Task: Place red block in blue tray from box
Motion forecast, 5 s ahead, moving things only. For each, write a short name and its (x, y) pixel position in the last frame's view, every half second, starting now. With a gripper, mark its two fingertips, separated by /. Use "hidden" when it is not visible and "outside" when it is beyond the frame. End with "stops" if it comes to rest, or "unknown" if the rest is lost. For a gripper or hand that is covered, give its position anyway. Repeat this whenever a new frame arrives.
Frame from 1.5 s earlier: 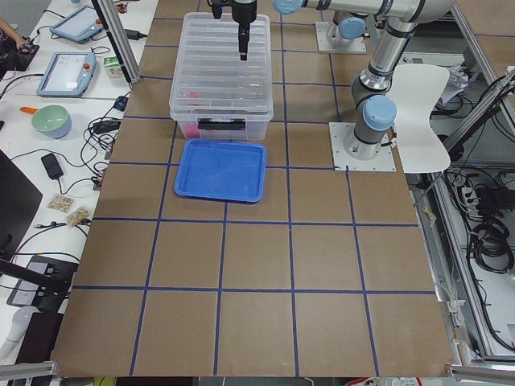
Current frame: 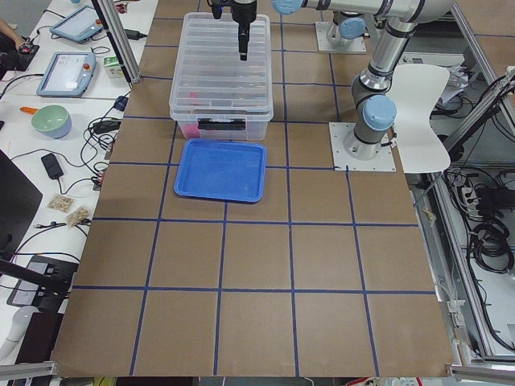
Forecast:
clear plastic box lid: (222, 64) (222, 64) (222, 64) (223, 60) (223, 56) (223, 52) (223, 49) (223, 47) (223, 44) (223, 41) (224, 38)
robot's right gripper: (235, 13)/(235, 2) (232, 18)/(233, 8) (232, 18)/(233, 8) (232, 18)/(233, 7) (231, 14)/(233, 3) (230, 10)/outside (230, 7)/outside (230, 5)/outside (230, 3)/outside (231, 2)/outside outside

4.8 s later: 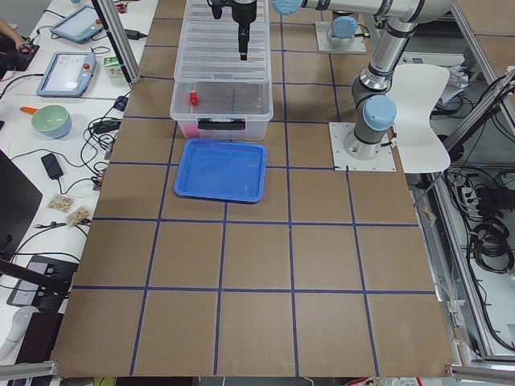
robot's left gripper: (244, 60)/(246, 44) (244, 60)/(246, 44) (245, 65)/(247, 48) (241, 76)/(243, 60) (244, 90)/(247, 74) (244, 101)/(247, 86) (245, 108)/(248, 92) (245, 113)/(248, 98) (245, 117)/(247, 102) (244, 121)/(247, 106) (245, 124)/(247, 109)

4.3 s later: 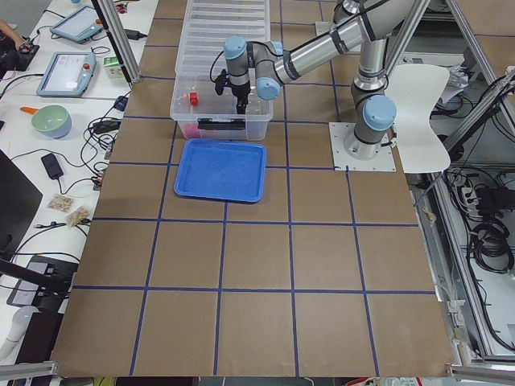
red block: hidden hidden hidden hidden hidden hidden (232, 84) (229, 112) (226, 143) (223, 169) (224, 173)
robot's left gripper: (244, 119)/(247, 104) (244, 122)/(247, 107) (245, 127)/(247, 112) (247, 128)/(248, 117) (247, 124)/(248, 118) (244, 108)/(244, 103) (240, 90)/(241, 85) (236, 109)/(238, 103) (231, 145)/(235, 138) (229, 176)/(232, 169) (227, 185)/(232, 173)

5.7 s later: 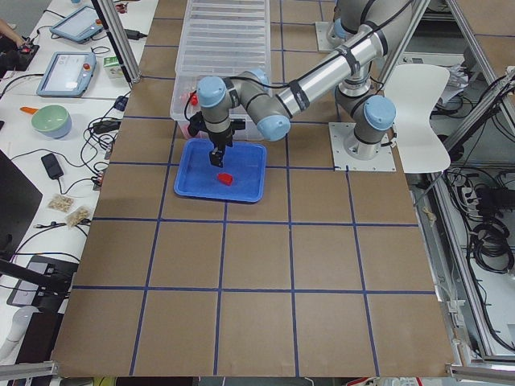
clear plastic box lid: (224, 35) (224, 35) (224, 35) (224, 35) (224, 36) (224, 36) (224, 41) (223, 48) (223, 53) (222, 57) (222, 60)
robot's left gripper: (221, 166)/(230, 147) (222, 121)/(229, 103) (228, 91)/(232, 75) (233, 77)/(237, 62) stops
robot's right gripper: outside outside outside outside outside outside outside (237, 4)/outside (236, 8)/outside (236, 12)/(235, 1) (236, 14)/(235, 3)

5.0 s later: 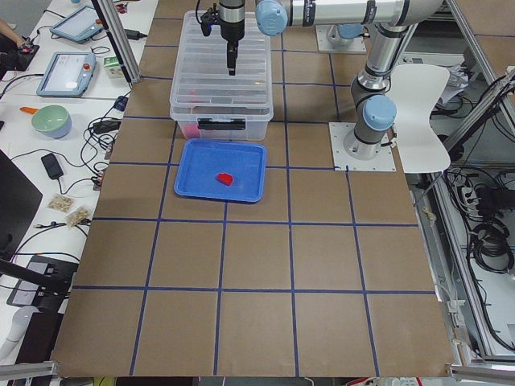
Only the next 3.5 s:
robot's right gripper: (236, 13)/(235, 3) (236, 14)/(235, 3) (234, 2)/outside outside outside outside outside outside

